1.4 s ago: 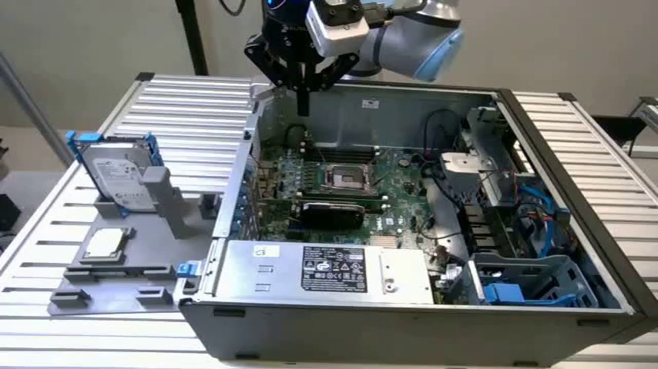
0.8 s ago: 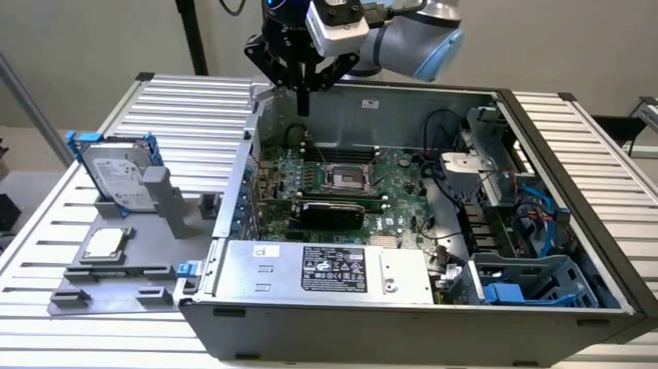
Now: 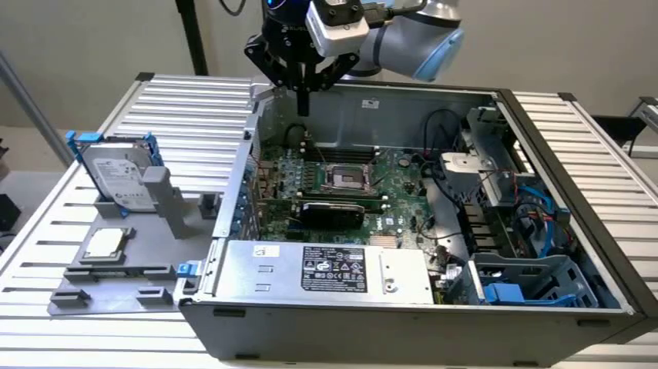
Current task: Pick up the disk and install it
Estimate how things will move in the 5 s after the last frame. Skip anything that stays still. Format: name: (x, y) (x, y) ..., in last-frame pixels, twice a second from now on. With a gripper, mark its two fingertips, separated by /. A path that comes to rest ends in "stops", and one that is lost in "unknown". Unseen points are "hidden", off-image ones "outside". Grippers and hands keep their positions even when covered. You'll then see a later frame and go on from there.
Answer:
gripper: (305, 112)/(305, 112) (295, 112)/(294, 112) (277, 111)/(277, 111) (260, 111)/(259, 111) (242, 110)/(241, 110) (224, 110)/(223, 110) (206, 110)/(206, 110) (188, 110)/(188, 110) (171, 110)/(170, 110) (153, 111)/(152, 111) (136, 111)/(135, 111)

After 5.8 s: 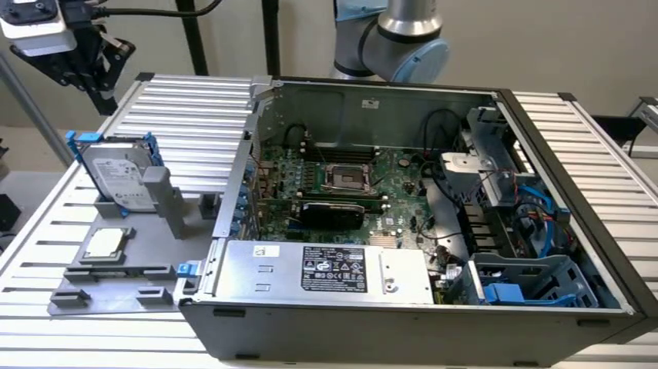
gripper: (108, 112)/(107, 112) (92, 112)/(91, 112) (75, 112)/(75, 112) (69, 111)/(69, 111) (69, 111)/(69, 111) (69, 111)/(69, 111) (74, 111)/(73, 111) stops

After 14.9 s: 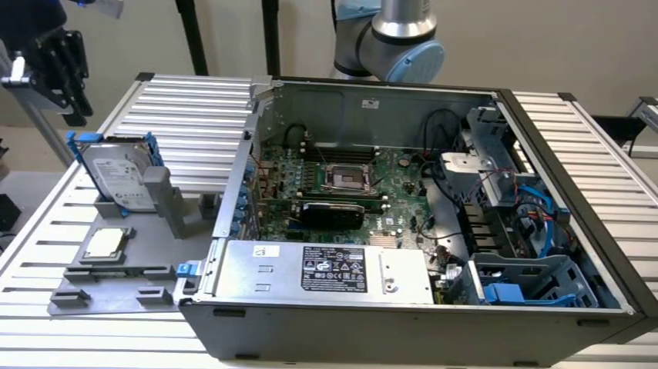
gripper: (84, 116)/(79, 125) (88, 112)/(76, 131) (91, 112)/(75, 138) (94, 114)/(77, 144) (96, 120)/(80, 149) (99, 125)/(83, 154) (102, 130)/(86, 159) (103, 134)/(88, 164) (104, 140)/(89, 170) stops

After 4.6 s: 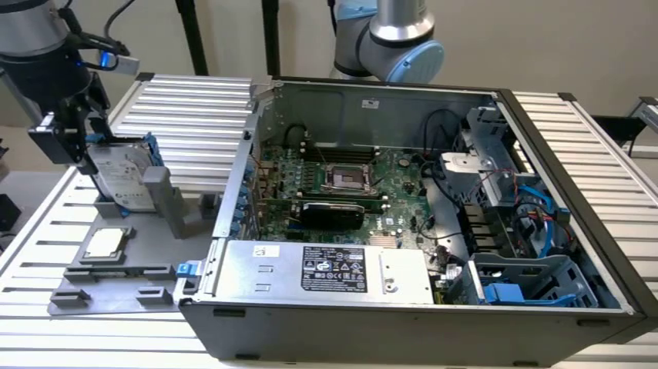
gripper: (106, 142)/(92, 173) (106, 142)/(92, 173) (106, 146)/(94, 173) (106, 149)/(96, 172) (106, 152)/(97, 171) stops

